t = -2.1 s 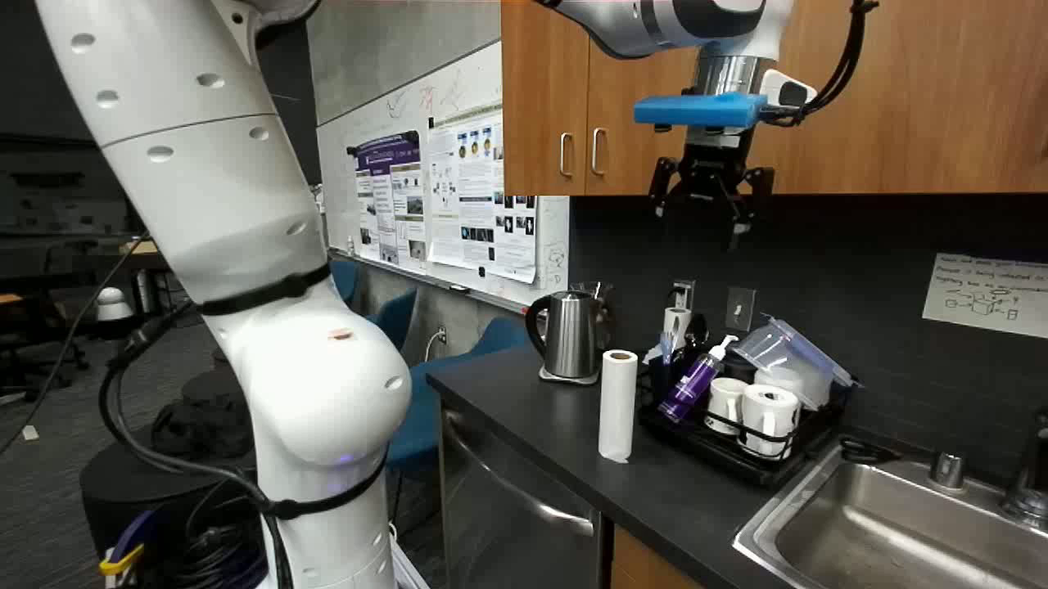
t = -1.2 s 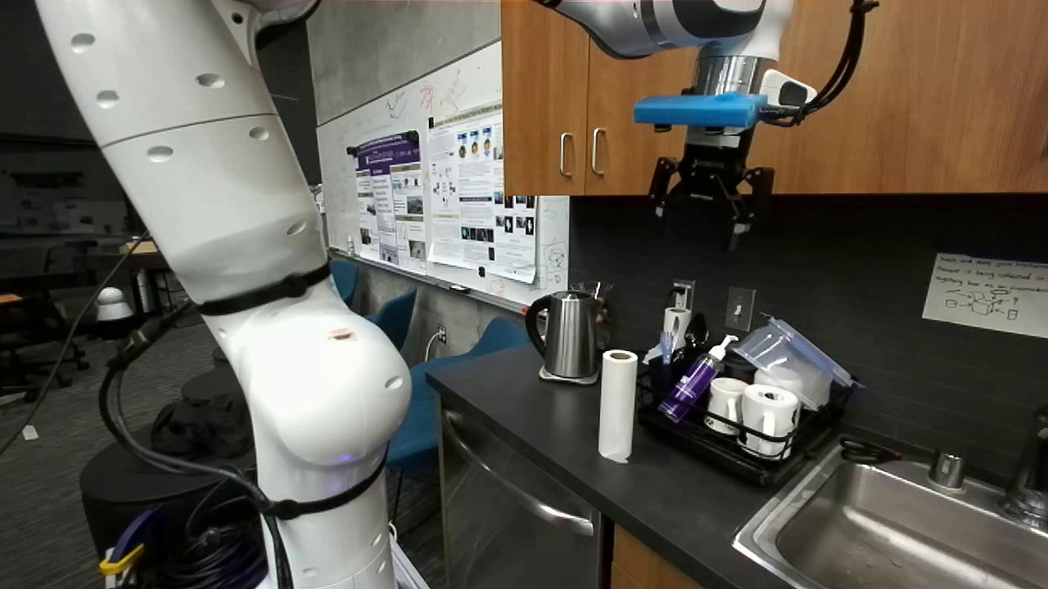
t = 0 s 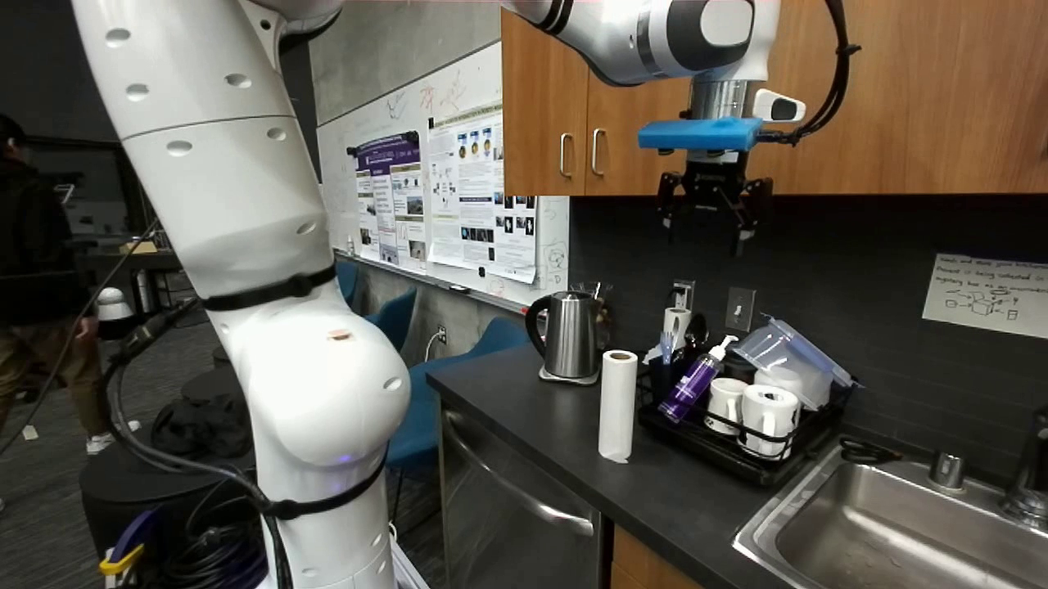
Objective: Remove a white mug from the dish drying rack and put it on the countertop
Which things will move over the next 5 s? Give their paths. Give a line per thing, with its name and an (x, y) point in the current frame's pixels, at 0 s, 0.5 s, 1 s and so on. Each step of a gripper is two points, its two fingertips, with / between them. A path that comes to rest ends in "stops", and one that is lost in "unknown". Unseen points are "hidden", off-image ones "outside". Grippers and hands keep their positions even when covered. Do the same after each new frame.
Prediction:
gripper: (733, 257)/(676, 247) (723, 288)/(667, 278) (719, 326)/(665, 320) (726, 334)/(674, 332) (728, 350)/(678, 347) (751, 399)/(698, 398) (854, 339)/(787, 350) (846, 317)/(780, 323) (854, 326)/(785, 314) (739, 324)/(690, 312) (694, 344)/(652, 333)

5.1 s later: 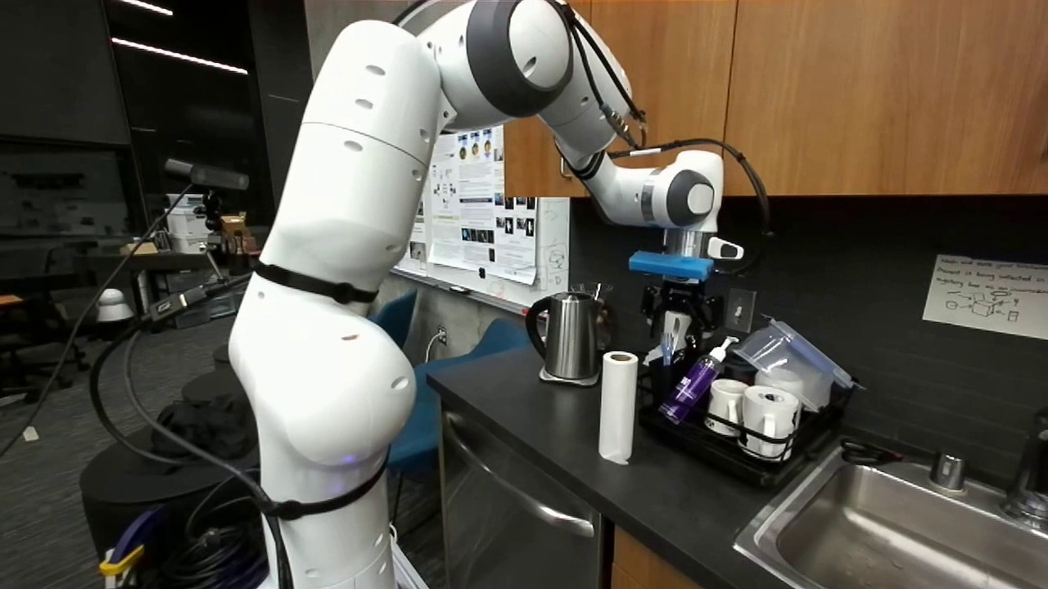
gripper: (698, 349)/(655, 338) (730, 372)/(683, 362) (744, 381)/(695, 375) (744, 383)/(695, 377) (744, 383)/(695, 377) (767, 387)/(715, 385) (803, 401)/(746, 402) (775, 422)/(722, 418) (787, 431)/(734, 426) (781, 431)/(756, 429) (774, 431)/(762, 430)

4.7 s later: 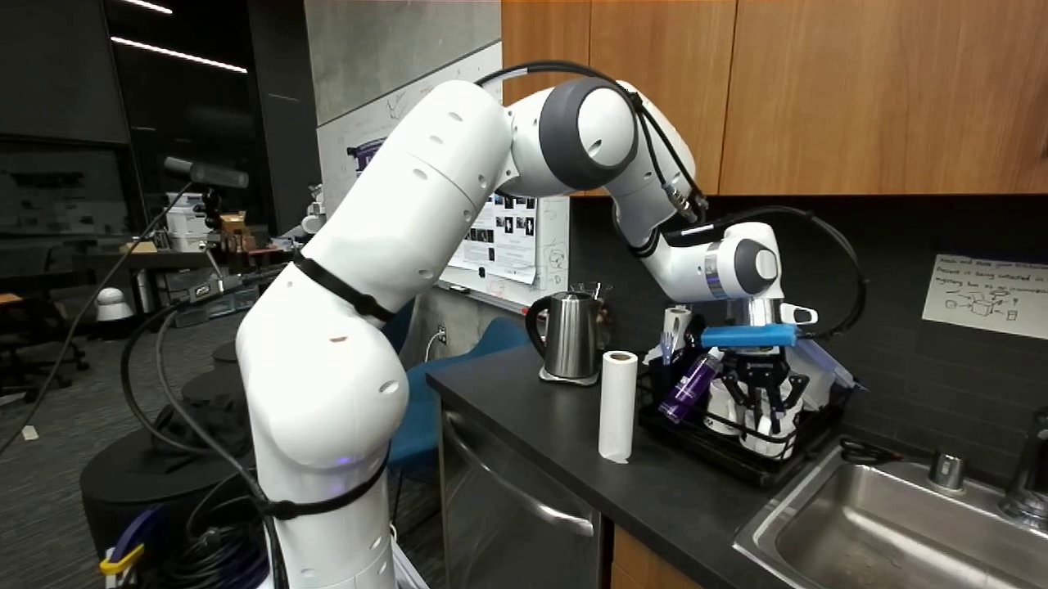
white mug with black logo: (770, 422) (771, 422) (771, 422) (772, 420) (774, 414) (774, 407) (773, 404) (772, 402) (770, 400) (769, 398) (762, 397)
clear plastic lid with blue rim: (814, 353) (814, 353) (815, 352) (817, 351) (819, 348) (825, 348) (834, 358) (844, 368) hidden hidden hidden
gripper: (777, 431)/(762, 430) (774, 431)/(762, 430) (775, 426)/(763, 425) (777, 412)/(765, 411) (775, 411)/(763, 410) (786, 384)/(773, 384) (793, 367)/(781, 367) (777, 379)/(765, 379) (768, 390)/(756, 389) (767, 384)/(755, 384) (765, 380)/(753, 380)

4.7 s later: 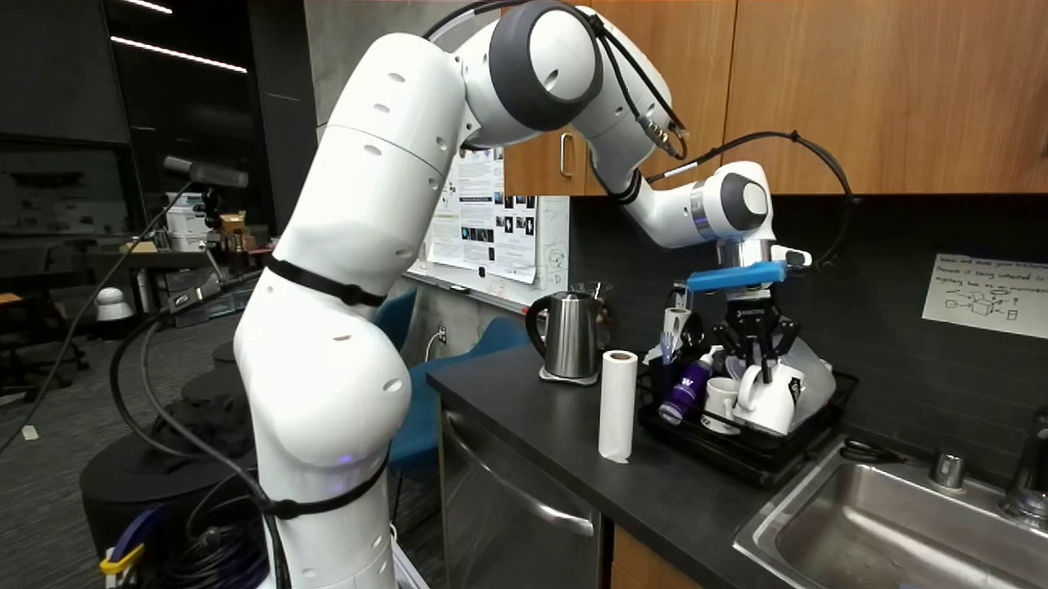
white mug with black logo: (768, 398) (758, 396) (749, 395) (727, 405) (693, 424) (688, 434) (684, 444) (683, 446) stops
gripper: (767, 382)/(755, 382) (763, 380)/(751, 380) (749, 374)/(738, 373) (716, 387)/(706, 385) (685, 407)/(676, 405) (682, 412)/(673, 409) (675, 431)/(666, 428) (675, 437)/(667, 434) (678, 435)/(662, 429) (696, 430)/(660, 417) (707, 424)/(665, 410)

